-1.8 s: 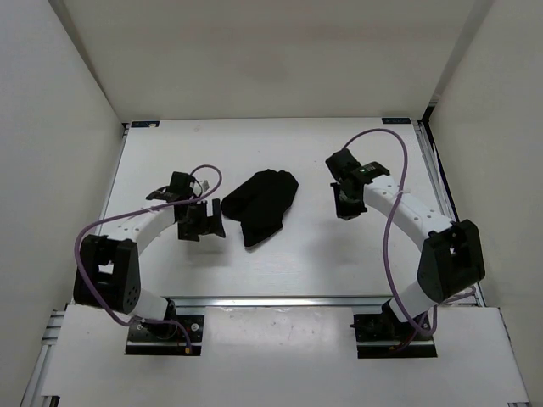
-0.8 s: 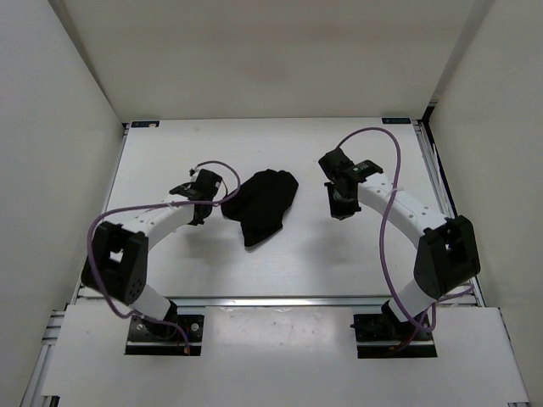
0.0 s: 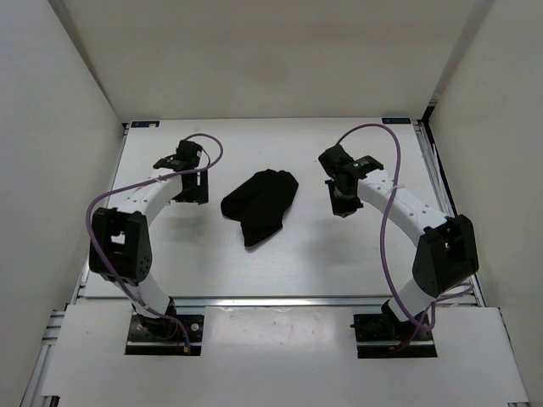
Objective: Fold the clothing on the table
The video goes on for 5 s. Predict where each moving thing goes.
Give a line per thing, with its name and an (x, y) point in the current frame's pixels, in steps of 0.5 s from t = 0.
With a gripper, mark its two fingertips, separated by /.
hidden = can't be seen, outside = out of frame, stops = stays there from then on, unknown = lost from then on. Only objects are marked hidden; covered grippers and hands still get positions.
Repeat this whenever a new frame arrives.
black cloth garment: (261, 203) (261, 203) (261, 203) (261, 203) (262, 205) (277, 183) (281, 206) (281, 222) (278, 224) (274, 226) (274, 227)
robot's left gripper: (172, 203)/(198, 203) (216, 201)/(216, 201) (245, 214)/(252, 212) (236, 220)/(246, 221) (237, 220)/(246, 220) (292, 168)/(292, 168) (255, 178)/(255, 178) (235, 234)/(235, 234) (233, 242)/(233, 242) (232, 244)/(232, 244) (228, 246)/(228, 246)
robot's right gripper: (343, 215)/(343, 215) (305, 200)/(305, 200) (306, 206)/(306, 206) (307, 209)/(307, 209) (307, 210)/(307, 210) (316, 206)/(316, 206) (352, 203)/(352, 203) (328, 225)/(335, 227) (320, 241)/(326, 244) (318, 238)/(323, 242) (310, 244)/(313, 246)

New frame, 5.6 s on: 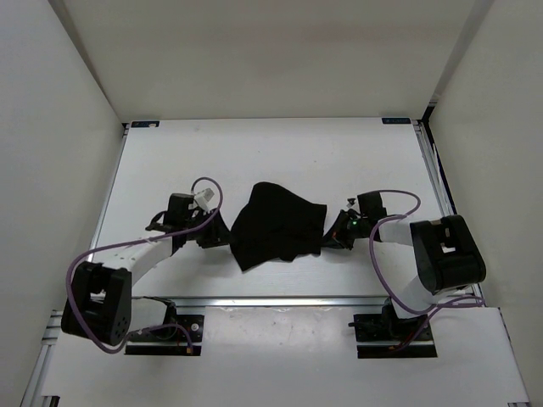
black cloth garment: (277, 227) (276, 227) (275, 227) (286, 186) (299, 174) (298, 175) (296, 197) (295, 218) (298, 213) (302, 209) (304, 212)
robot's left gripper: (229, 243)/(236, 240) (232, 262)/(238, 258) (243, 257)/(243, 257) (249, 142)/(249, 142) (243, 157)/(243, 157) (247, 154)/(247, 154) (243, 167)/(243, 167) (251, 175)/(251, 175) (259, 157)/(259, 157) (264, 212)/(264, 212) (267, 227)/(267, 227)
robot's right gripper: (318, 243)/(318, 243) (316, 244)/(316, 244) (313, 244)/(313, 244) (335, 156)/(335, 156) (351, 158)/(351, 158) (352, 156)/(352, 156) (344, 177)/(344, 177) (347, 188)/(347, 188) (348, 162)/(348, 162) (344, 202)/(344, 202) (349, 216)/(351, 218)

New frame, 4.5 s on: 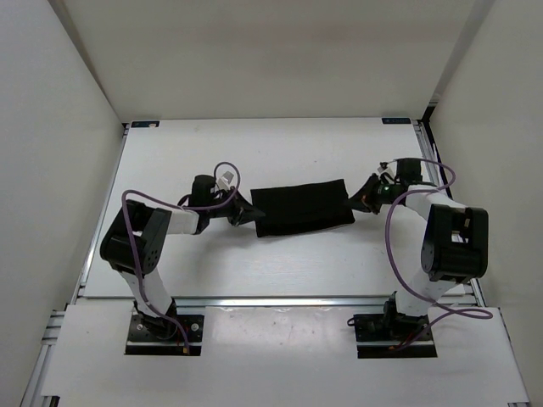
black cloth garment: (302, 209) (303, 213) (302, 214) (302, 215) (302, 215) (302, 215) (302, 215) (307, 218) (319, 220) (303, 222) (298, 223)
robot's left gripper: (264, 215)/(264, 215) (267, 228)/(267, 228) (252, 211)/(253, 210) (258, 224)/(258, 224) (249, 208)/(249, 208) (241, 209)/(241, 209) (250, 224)/(250, 224) (259, 225)/(259, 225) (280, 233)/(280, 233) stops
robot's right gripper: (344, 204)/(344, 204) (350, 216)/(352, 218) (339, 185)/(339, 186) (332, 210)/(332, 211) (343, 191)/(353, 198) (347, 202)/(358, 208) (340, 203)/(348, 208) (340, 217)/(340, 217) (350, 206)/(350, 206) (298, 210)/(298, 210) (279, 209)/(285, 213)

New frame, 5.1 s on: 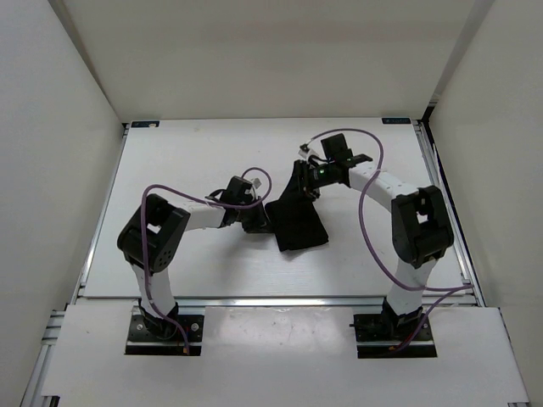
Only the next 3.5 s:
robot's left gripper: (272, 230)/(272, 230) (253, 198)/(253, 198) (278, 218)/(278, 218) (270, 217)/(270, 217) (267, 207)/(267, 207) (269, 211)/(269, 211) (258, 200)/(258, 200) (225, 243)/(245, 238)
robot's right gripper: (280, 200)/(285, 203) (306, 198)/(306, 198) (307, 215)/(307, 215) (312, 208)/(312, 208) (279, 234)/(279, 234) (283, 258)/(283, 258) (308, 201)/(310, 202) (343, 228)/(352, 235)

